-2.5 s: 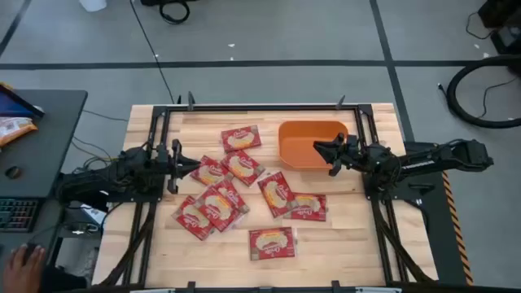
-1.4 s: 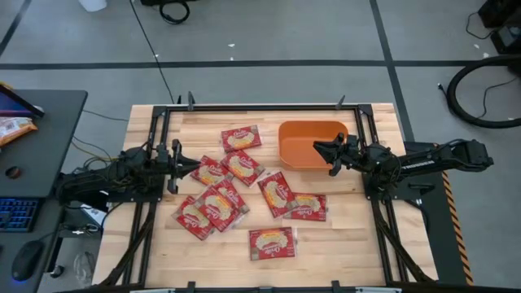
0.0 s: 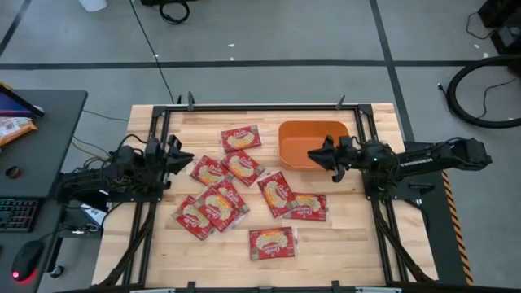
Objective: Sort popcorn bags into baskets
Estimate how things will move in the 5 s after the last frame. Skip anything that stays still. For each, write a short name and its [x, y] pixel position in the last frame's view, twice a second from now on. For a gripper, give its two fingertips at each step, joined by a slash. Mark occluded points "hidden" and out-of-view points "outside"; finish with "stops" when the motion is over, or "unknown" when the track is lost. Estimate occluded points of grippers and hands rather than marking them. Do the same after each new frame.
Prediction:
red popcorn bag: [277, 194] [277, 194] [277, 194] [277, 194] [277, 194] [277, 194] [277, 192] [277, 191] [273, 187] [271, 169] [269, 138]
robot's left gripper: [194, 155]/[194, 158] [208, 159]/[207, 163] [223, 165]/[222, 176] [230, 166]/[229, 177] [230, 162]/[230, 173] [230, 162]/[230, 173] [230, 162]/[230, 173] [229, 157]/[229, 169] [222, 143]/[224, 155] [215, 136]/[218, 147] [212, 131]/[216, 143]
robot's right gripper: [307, 155]/[306, 152] [286, 167]/[286, 163] [286, 188]/[286, 182] [281, 209]/[280, 197] [278, 222]/[277, 210] [277, 220]/[275, 208] [278, 213]/[277, 206] [278, 206]/[278, 206] [275, 186]/[275, 186] [276, 161]/[275, 161] [276, 120]/[276, 120]

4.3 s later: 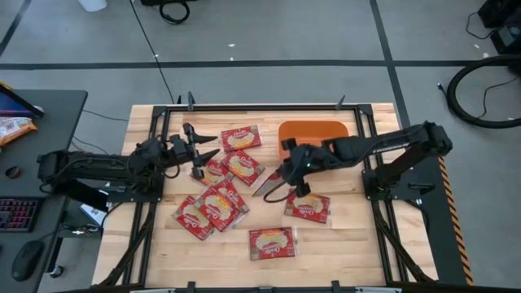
red popcorn bag: [272, 181] [270, 150] [279, 125] [296, 121] [301, 131] [297, 141] [299, 140] [297, 142] [294, 144] [289, 146] [289, 148]
robot's left gripper: [217, 138]/[220, 149] [213, 134]/[216, 145] [210, 127]/[216, 138] [207, 126]/[212, 137] [207, 126]/[212, 137] [207, 127]/[212, 137] [207, 127]/[212, 137] [207, 126]/[212, 137] [209, 130]/[212, 141] stops
robot's right gripper: [276, 171]/[276, 170] [274, 143]/[274, 143] [288, 105]/[288, 105] [307, 109]/[307, 109] [304, 121]/[304, 121] [304, 135]/[304, 134] [304, 123]/[304, 123] [301, 132]/[301, 132] [297, 131]/[297, 131] [284, 133]/[284, 133] [291, 139]/[291, 139]

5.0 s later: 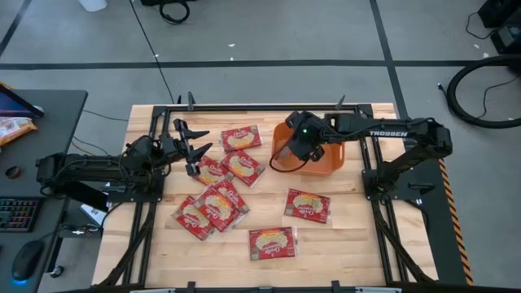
red popcorn bag: [289, 148] [290, 149] [289, 150] [292, 151] [296, 152] [304, 154] stops
robot's left gripper: [210, 132]/[213, 143] [210, 132]/[213, 143] [209, 132]/[213, 143] [210, 132]/[213, 143] [210, 132]/[213, 143] [211, 140]/[213, 151] [225, 138]/[227, 147] [230, 140]/[234, 147] [237, 137]/[241, 145] [244, 142]/[246, 150] [244, 144]/[246, 152]
robot's right gripper: [291, 139]/[291, 139] [292, 137]/[292, 136] [280, 137]/[280, 137] [285, 144]/[285, 144] [303, 152]/[303, 152] [326, 153]/[322, 148] [323, 148]/[323, 142] [308, 151]/[310, 144] [299, 160]/[301, 153] [284, 171]/[285, 164] [286, 182]/[287, 175]

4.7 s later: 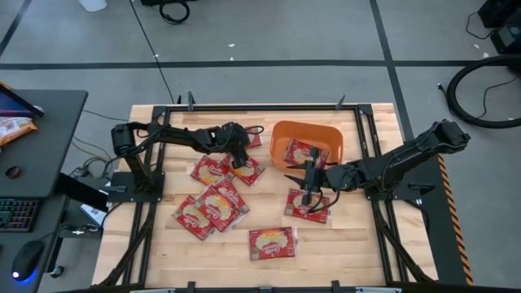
red popcorn bag: [241, 138] [241, 138] [241, 138] [242, 138] [244, 138] [249, 137] [273, 137] [291, 139] [297, 143] [303, 146] [303, 151]
robot's left gripper: [243, 143]/[245, 151] [245, 144]/[246, 152] [242, 144]/[243, 151] [241, 145]/[241, 146] [241, 139]/[241, 139] [243, 143]/[243, 143] [264, 130]/[264, 130] [289, 137]/[289, 137] [298, 136]/[298, 136] [300, 136]/[300, 137] [301, 143]/[301, 144]
robot's right gripper: [285, 175]/[286, 167] [290, 183]/[291, 176] [293, 179]/[293, 173] [293, 180]/[293, 175] [293, 177]/[293, 172] [294, 167]/[295, 163] [293, 157]/[294, 153] [299, 156]/[301, 151] [301, 160]/[302, 155] stops

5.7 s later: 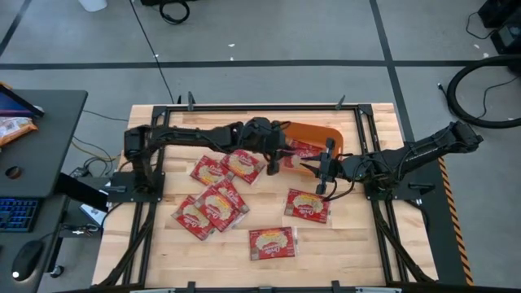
robot's left gripper: [293, 151]/[293, 155] [271, 156]/[271, 160] [251, 161]/[251, 165] [236, 157]/[237, 161] [235, 161]/[235, 165] [234, 162]/[234, 166] [233, 161]/[233, 165] [227, 161]/[228, 165] [213, 157]/[214, 160] [207, 156]/[208, 160] [209, 159]/[210, 162]
robot's right gripper: [300, 163]/[301, 159] [286, 176]/[286, 172] [266, 182]/[266, 177] [255, 176]/[255, 172] [256, 173]/[256, 169] [256, 172]/[256, 167] [256, 173]/[256, 169] [251, 177]/[251, 173] [238, 183]/[238, 177] [237, 181]/[237, 170] [244, 179]/[243, 170]

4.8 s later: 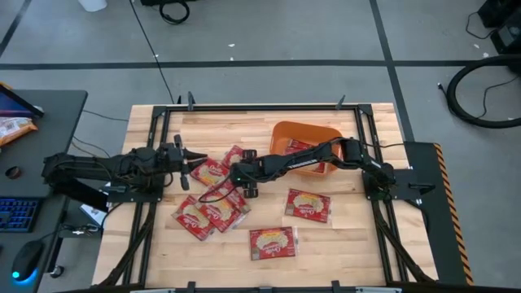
red popcorn bag: [240, 165] [242, 165] [245, 167] [247, 167] [248, 166] [247, 166] [249, 173] [256, 175] stops
robot's right gripper: [243, 179]/[242, 168] [245, 177]/[245, 172] [246, 181]/[245, 180] [242, 183]/[242, 180] [252, 186]/[252, 174] [257, 185]/[257, 178] [257, 186]/[257, 186] [260, 185]/[260, 185] [264, 184]/[264, 183] [265, 196]/[264, 187] [269, 198]/[268, 186]

